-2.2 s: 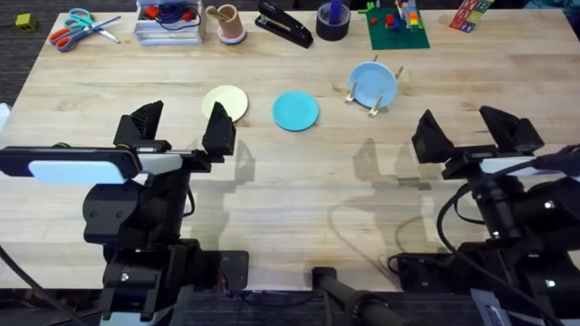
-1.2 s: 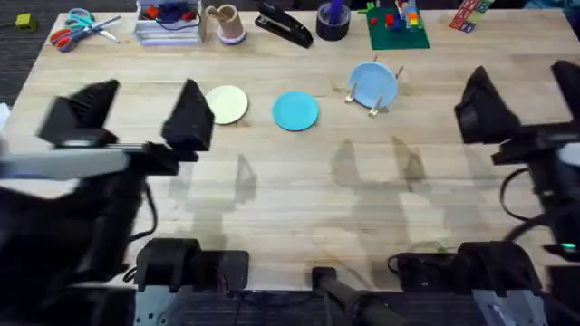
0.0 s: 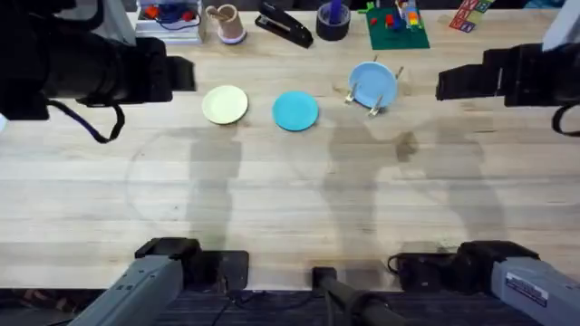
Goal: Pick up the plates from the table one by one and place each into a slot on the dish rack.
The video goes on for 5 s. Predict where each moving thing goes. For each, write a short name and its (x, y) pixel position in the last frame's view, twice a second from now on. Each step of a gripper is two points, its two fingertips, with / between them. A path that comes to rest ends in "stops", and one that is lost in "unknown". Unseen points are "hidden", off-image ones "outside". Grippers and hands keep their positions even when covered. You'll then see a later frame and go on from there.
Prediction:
robot's left gripper: (161, 81)/(179, 80) (164, 75)/(164, 75) (180, 76)/(180, 76) (194, 85)/(194, 85) (207, 95)/(207, 95) (217, 101)/(217, 101) (215, 102)/(215, 102) (219, 99)/(219, 99) stops
robot's right gripper: (444, 92)/(499, 91) (443, 89)/(497, 88) (443, 88)/(497, 87) (443, 88)/(497, 87) (443, 88)/(497, 87) (443, 88)/(497, 87) (443, 88)/(497, 87) (443, 88)/(497, 87) (431, 79)/(480, 81) (365, 35)/(405, 45) (281, 48)/(318, 58)

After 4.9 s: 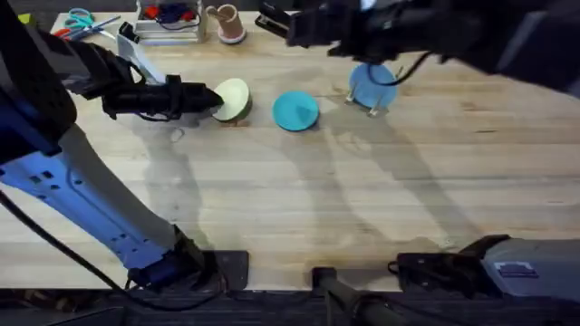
pale yellow plate: (230, 100) (230, 100) (230, 100) (230, 100) (230, 100) (229, 98) (230, 99) (258, 80) (306, 46) (353, 23) (399, 8)
robot's left gripper: (220, 99)/(220, 99) (220, 99)/(220, 99) (220, 99)/(220, 99) (220, 99)/(220, 99) (220, 99)/(220, 99) (219, 99)/(219, 99) (219, 99)/(219, 99) (205, 83)/(205, 83) (214, 64)/(214, 64) (231, 73)/(231, 73) (203, 70)/(252, 91)
robot's right gripper: (293, 41)/(330, 50) (257, 65)/(291, 77) (235, 72)/(269, 86) (228, 76)/(261, 89) (223, 88)/(248, 97) (239, 95)/(239, 95) (239, 95)/(239, 95) (270, 77)/(270, 77) (315, 38)/(315, 38) (363, 6)/(363, 6) outside

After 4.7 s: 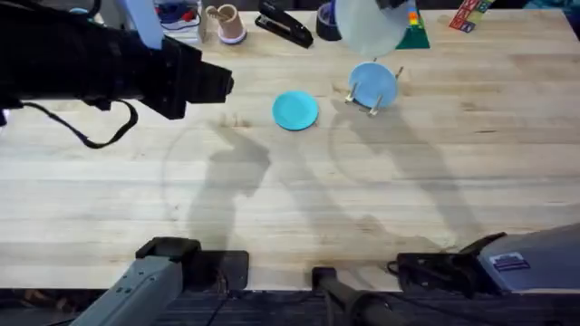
pale yellow plate: (372, 16) (417, 3) (440, 0) (435, 0) (440, 0) (411, 24) (395, 42) (391, 51) (387, 61) (383, 63) (380, 71)
robot's left gripper: (227, 78)/(227, 78) (202, 70)/(252, 91) stops
robot's right gripper: outside outside outside outside outside (423, 9)/(423, 9) (405, 30)/(405, 30) (398, 42)/(398, 42) (396, 48)/(396, 48) (390, 54)/(390, 54) (388, 56)/(392, 52)

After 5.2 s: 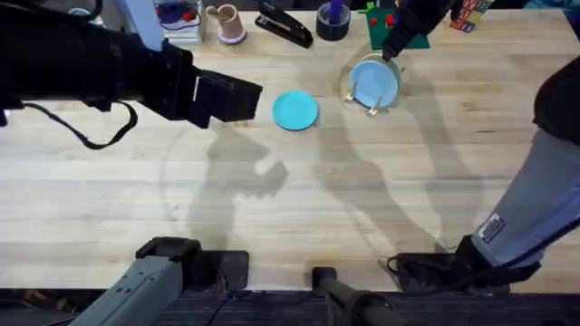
robot's left gripper: (202, 70)/(252, 91) (202, 70)/(252, 91) (202, 70)/(252, 91) (202, 70)/(252, 91) (203, 75)/(252, 96) (212, 78)/(242, 90) (255, 72)/(255, 72) (264, 72)/(264, 72) (275, 87)/(275, 87) (278, 97)/(278, 97) (284, 104)/(284, 104)
robot's right gripper: (387, 57)/(393, 51) (388, 56)/(393, 50) (410, 12)/outside outside (408, 72)/(455, 37) (400, 88)/(447, 62) (399, 87)/(449, 68) stops

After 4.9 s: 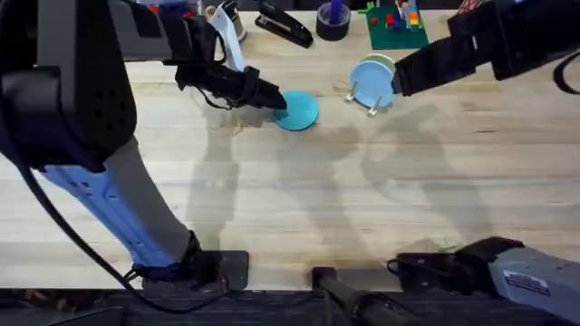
robot's right gripper: (399, 85)/(449, 70) (401, 92)/(451, 76) (399, 85)/(451, 78) (353, 90)/(397, 99) (310, 111)/(349, 128) (300, 114)/(335, 135) (294, 106)/(325, 127) (290, 104)/(319, 124) (292, 101)/(315, 118) (307, 110)/(307, 110) (305, 110)/(305, 111)

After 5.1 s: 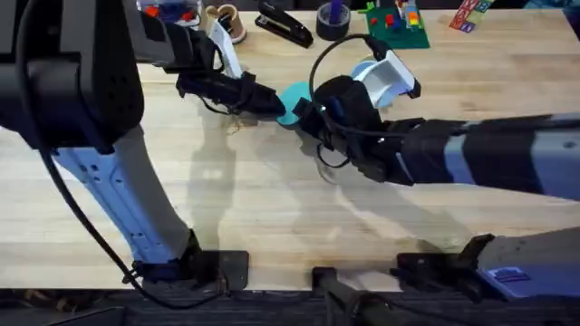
turquoise plate: (295, 103) (304, 81) (372, 57) (438, 17) (470, 0) (462, 0) (455, 0) (448, 0) (442, 0) (437, 0) (433, 0)
robot's left gripper: (283, 108)/(283, 108) (271, 82)/(271, 82) (251, 79)/(251, 79) (255, 104)/(255, 104) (233, 89)/(266, 108) (224, 81)/(270, 109) (239, 62)/(282, 97) (248, 51)/(289, 89) stops
robot's right gripper: (304, 110)/(305, 111) (317, 89)/(317, 89) (388, 63)/(388, 63) (472, 6)/(473, 6) outside outside outside outside outside outside outside

